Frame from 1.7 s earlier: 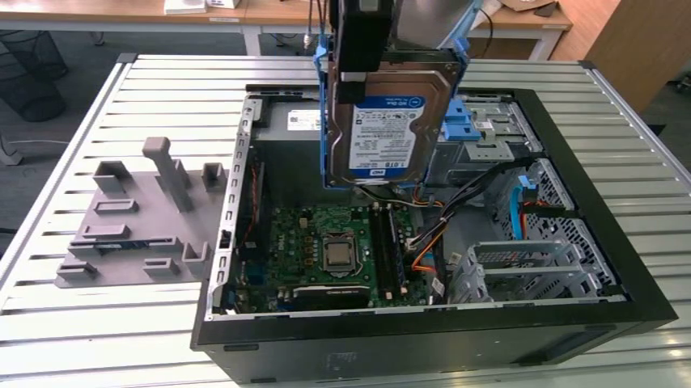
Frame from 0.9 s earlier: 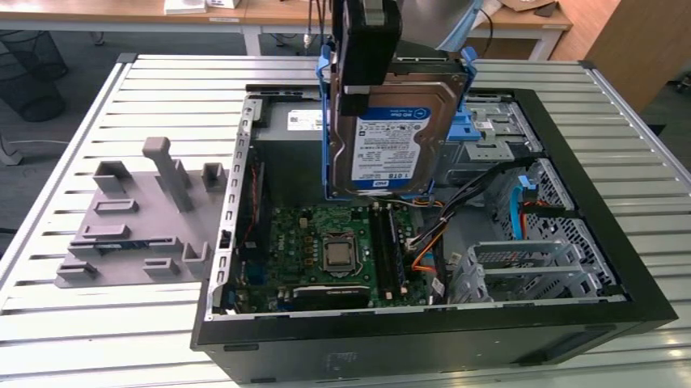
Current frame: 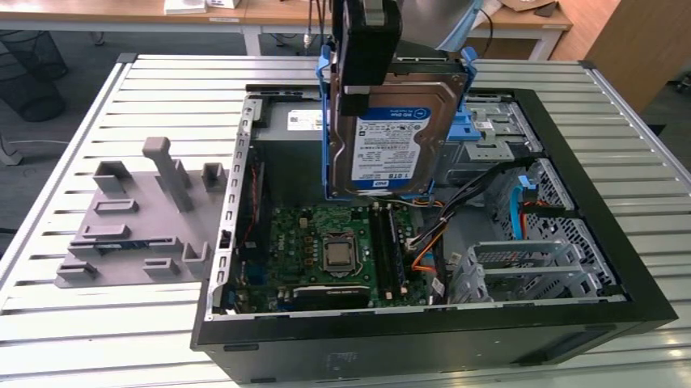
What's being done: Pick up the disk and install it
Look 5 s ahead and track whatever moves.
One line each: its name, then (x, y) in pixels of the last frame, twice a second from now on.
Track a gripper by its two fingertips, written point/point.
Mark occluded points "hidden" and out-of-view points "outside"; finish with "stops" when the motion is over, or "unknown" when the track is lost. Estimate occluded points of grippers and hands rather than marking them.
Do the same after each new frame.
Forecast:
hard disk in blue caddy: (392, 130) (394, 134) (395, 138) (406, 140) (417, 142) (429, 144) (431, 144) (436, 144) (448, 144) (455, 149) (461, 154)
gripper: (349, 91)/(352, 112) (349, 91)/(352, 112) (350, 98)/(353, 119) (364, 104)/(368, 126) (385, 105)/(390, 127) (387, 105)/(392, 127) (387, 105)/(393, 127) (388, 105)/(393, 127) (404, 105)/(410, 127) (417, 111)/(424, 134) (419, 118)/(426, 141)

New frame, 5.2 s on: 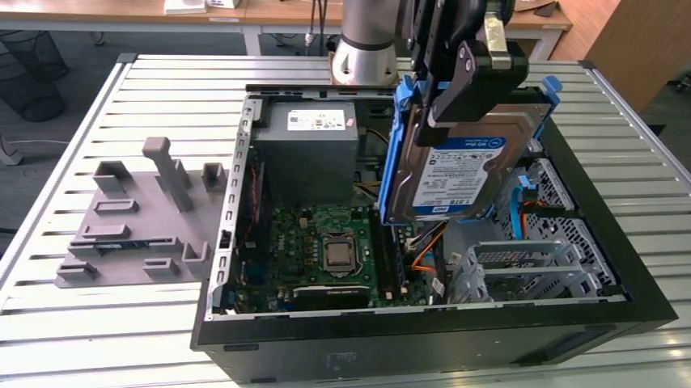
hard disk in blue caddy: (463, 156) (463, 156) (466, 156) (471, 156) (473, 156) (474, 156) (476, 156) (484, 159) (497, 163) (510, 167) (520, 173)
gripper: (419, 118)/(426, 141) (419, 118)/(426, 141) (420, 118)/(427, 141) (425, 118)/(433, 141) (429, 118)/(437, 141) (429, 118)/(437, 141) (429, 118)/(437, 141) (438, 118)/(447, 141) (458, 118)/(467, 142) (467, 126)/(477, 151) (474, 134)/(485, 159)

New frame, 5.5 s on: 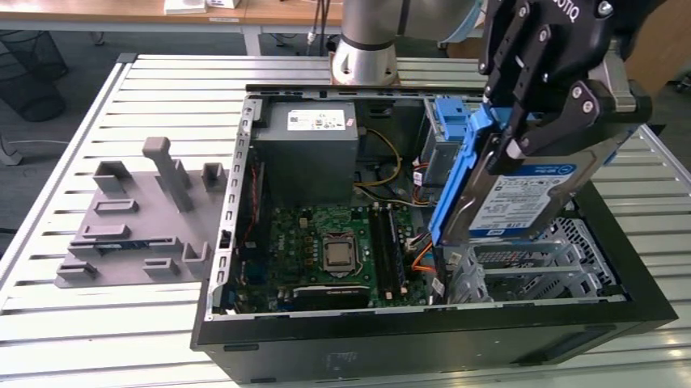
hard disk in blue caddy: (530, 179) (539, 183) (548, 188) (552, 190) (555, 190) (563, 194) (568, 198) (572, 201) (573, 204) (570, 209) (568, 213)
gripper: (484, 142)/(496, 168) (502, 146)/(515, 171) (518, 151)/(532, 177) (519, 152)/(533, 178) (521, 152)/(535, 178) (532, 156)/(546, 182) (538, 161)/(552, 187) (543, 165)/(557, 190) (544, 169)/(558, 194) (543, 174)/(556, 199) (540, 180)/(553, 205)

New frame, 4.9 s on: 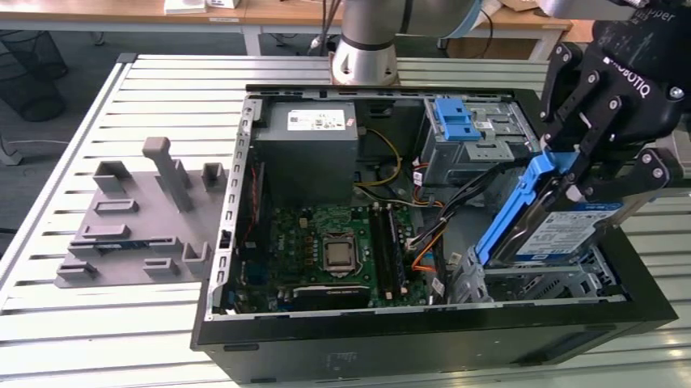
hard disk in blue caddy: (568, 212) (567, 214) (559, 223) (541, 243) (523, 263) (512, 275) stops
gripper: (541, 179)/(554, 204) (539, 181)/(552, 207) (539, 181)/(552, 208) (534, 179)/(553, 217) (531, 187)/(547, 222) (531, 204)/(537, 218) (530, 216)/(530, 217) (526, 222)/(526, 222) stops

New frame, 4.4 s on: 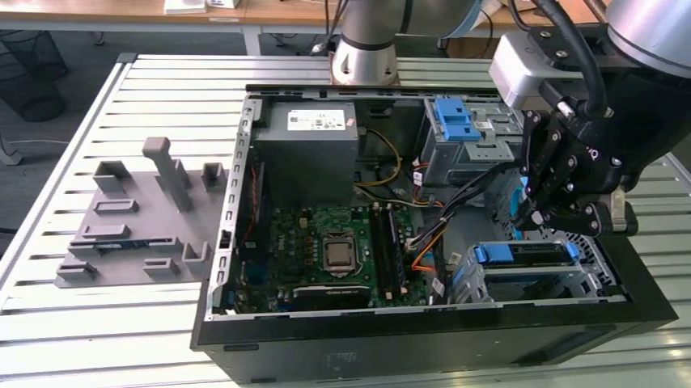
gripper: (524, 224)/(524, 225) (523, 225)/(523, 226) (523, 225)/(523, 226) (523, 225)/(523, 226) (536, 224)/(536, 225) (554, 222)/(554, 223) (556, 217)/(556, 218) stops

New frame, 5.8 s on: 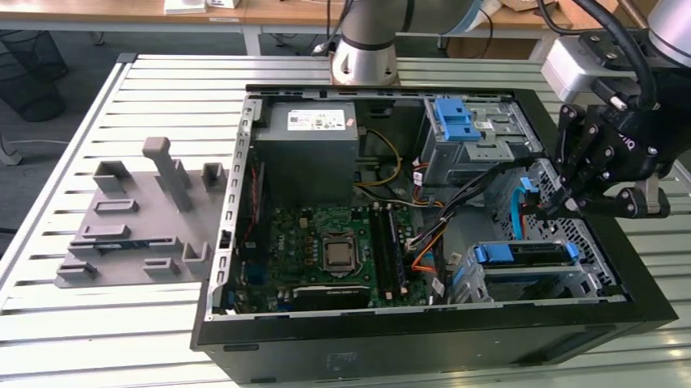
gripper: (556, 212)/(557, 213) (556, 212)/(557, 213) (556, 212)/(557, 213) (556, 212)/(556, 213) (555, 210)/(558, 216) (553, 209)/(556, 215) (544, 200)/(551, 216) (545, 201)/(552, 217) (545, 202)/(551, 218) stops

